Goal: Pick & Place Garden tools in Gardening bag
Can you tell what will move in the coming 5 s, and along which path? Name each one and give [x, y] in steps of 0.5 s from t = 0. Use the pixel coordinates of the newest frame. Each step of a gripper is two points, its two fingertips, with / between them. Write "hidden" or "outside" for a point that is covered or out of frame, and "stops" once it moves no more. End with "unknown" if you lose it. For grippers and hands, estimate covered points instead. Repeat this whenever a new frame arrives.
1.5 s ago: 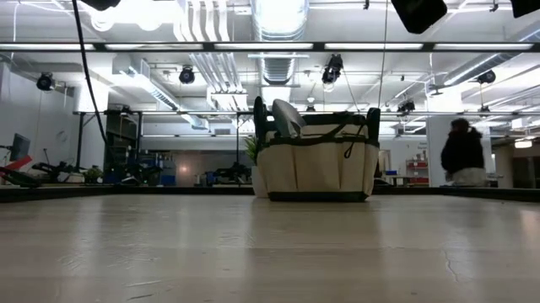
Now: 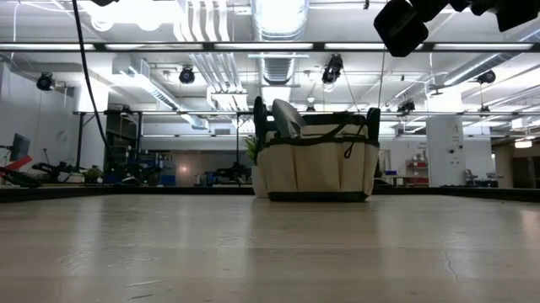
wooden-handled garden trowel: hidden hidden hidden hidden hidden [324, 41] [310, 83] [313, 102] [310, 119] [309, 129] [309, 130]
robot's left gripper: outside outside outside outside outside [308, 6]/[308, 6] [302, 57]/[302, 57] [306, 76]/[306, 76] [306, 84]/[306, 84] [310, 114]/[310, 114] [316, 92]/[318, 92]
robot's right gripper: outside outside outside outside [429, 8]/[398, 47] [421, 82]/[401, 109] [418, 78]/[398, 106] [417, 84]/[398, 110] [415, 86]/[397, 112] [412, 86]/[395, 111] [415, 91]/[397, 116]

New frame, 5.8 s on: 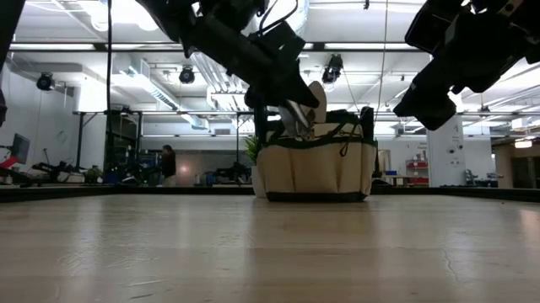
robot's left gripper: [308, 108]/[314, 105] [309, 77]/[317, 70] [292, 55]/[292, 55] [227, 40]/[227, 39] [179, 40]/[178, 39] [151, 49]/[150, 48] [134, 45]/[133, 44] [127, 52]/[126, 51] stops
robot's right gripper: [413, 87]/[396, 112] [409, 91]/[394, 115] [384, 41]/[383, 42] [391, 8]/[391, 8] [424, 26]/[424, 26] [431, 53]/[431, 53] [430, 67]/[430, 67] [428, 68]/[428, 68] [429, 81]/[429, 81] stops

